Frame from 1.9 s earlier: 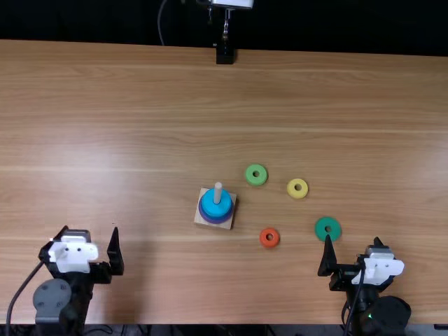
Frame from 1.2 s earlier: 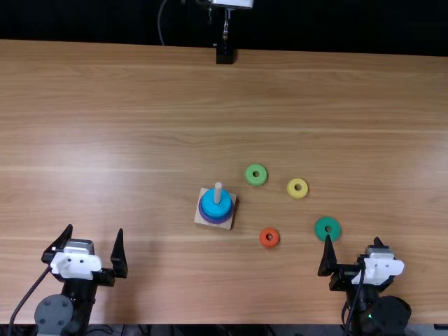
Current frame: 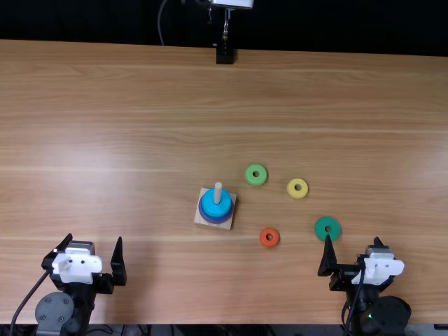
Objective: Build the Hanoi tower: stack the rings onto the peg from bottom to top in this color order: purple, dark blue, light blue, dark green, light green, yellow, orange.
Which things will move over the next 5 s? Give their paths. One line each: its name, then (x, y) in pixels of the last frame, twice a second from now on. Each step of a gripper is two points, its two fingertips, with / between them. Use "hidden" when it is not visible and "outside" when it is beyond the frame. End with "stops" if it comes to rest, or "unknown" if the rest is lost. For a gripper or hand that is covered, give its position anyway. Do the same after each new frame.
robot's right gripper: (328, 236)/(374, 237) (328, 236)/(374, 237) (329, 234)/(375, 235) (349, 220)/(402, 222) (306, 190)/(355, 180) (305, 186)/(349, 181) (314, 210)/(354, 209) (312, 222)/(351, 221) (311, 225)/(350, 224) (310, 227)/(349, 226) (314, 224)/(346, 224)

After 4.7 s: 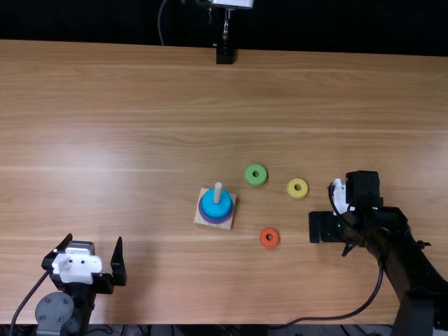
robot's right gripper: (311, 227)/(350, 226) (318, 220)/(341, 219) (306, 198)/(331, 195) (263, 175)/(288, 164) (235, 180)/(260, 163) (215, 183)/(239, 163) (203, 187)/(226, 167) (200, 189)/(223, 168) (196, 193)/(217, 172) (191, 196)/(221, 168) (165, 144)/(207, 123)

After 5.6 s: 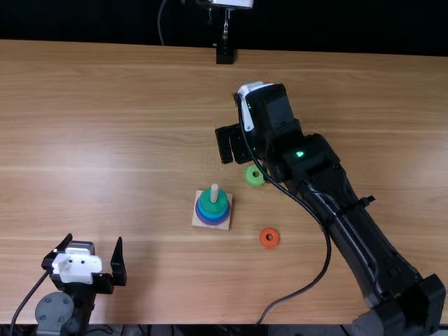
robot's right gripper: (218, 133)/(261, 120) (231, 157)/(270, 145) (231, 170)/(268, 159) (232, 175)/(268, 164) (232, 179)/(267, 168) (238, 177)/(260, 170) (239, 174)/(259, 167) (246, 164)/(268, 154) (235, 141)/(259, 129) (224, 179)/(246, 163) (208, 191)/(229, 172)

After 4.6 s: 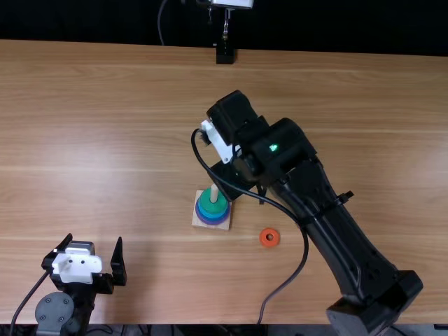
robot's right gripper: (219, 182)/(241, 165) (207, 192)/(228, 173) (206, 192)/(227, 173) (206, 192)/(227, 173) (206, 192)/(227, 173) (204, 192)/(225, 173) (202, 192)/(223, 174) (202, 195)/(222, 176) (198, 196)/(218, 178) (193, 200)/(221, 174) (165, 168)/(198, 139)

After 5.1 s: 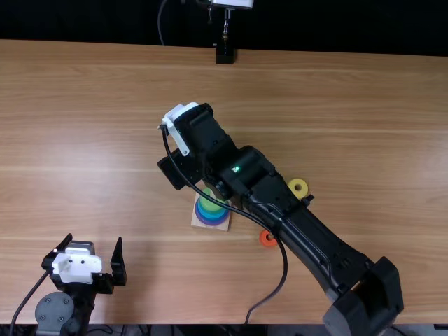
robot's right gripper: (164, 161)/(198, 133) (229, 140)/(267, 123) (266, 155)/(303, 146) (265, 169)/(301, 160) (271, 176)/(308, 167) (277, 183)/(314, 175) (277, 186)/(314, 178) (279, 189)/(310, 183) (285, 189)/(304, 184) (282, 181)/(302, 173) (243, 185)/(262, 171)

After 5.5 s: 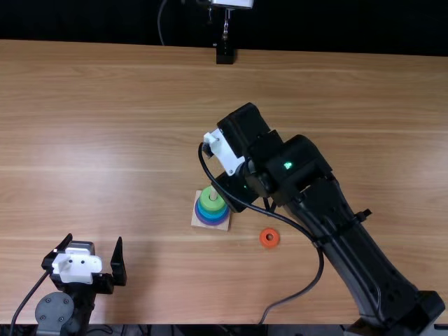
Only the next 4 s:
robot's right gripper: (219, 191)/(238, 174) (213, 191)/(232, 173) (210, 192)/(229, 174) (201, 191)/(219, 173) (201, 191)/(219, 173) (202, 195)/(219, 178) (201, 196)/(219, 179) (201, 200)/(218, 183) (189, 198)/(216, 171)

